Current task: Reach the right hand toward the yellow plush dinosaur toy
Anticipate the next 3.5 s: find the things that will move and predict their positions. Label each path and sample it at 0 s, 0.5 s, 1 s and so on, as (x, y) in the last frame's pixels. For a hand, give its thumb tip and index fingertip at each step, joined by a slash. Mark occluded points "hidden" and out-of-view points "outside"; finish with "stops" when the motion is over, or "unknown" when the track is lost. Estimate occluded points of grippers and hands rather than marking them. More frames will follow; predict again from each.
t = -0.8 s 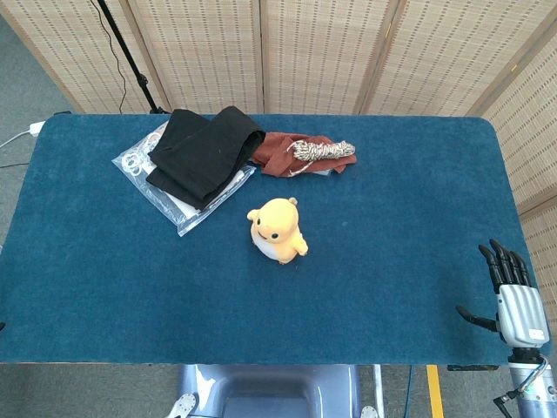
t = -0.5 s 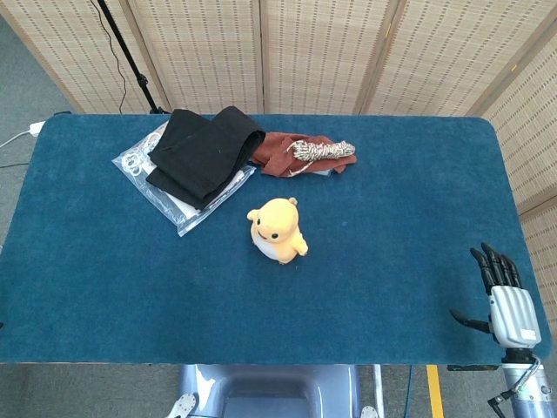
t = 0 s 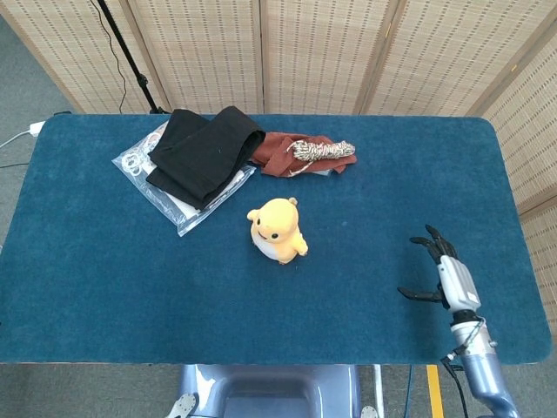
right robot hand: (399, 289)/(411, 239) (342, 276)/(350, 243) (316, 274)/(325, 250) (308, 272)/(317, 249) (299, 267)/(310, 248) (296, 262)/(308, 249) (295, 257)/(308, 249) (295, 256)/(307, 248)

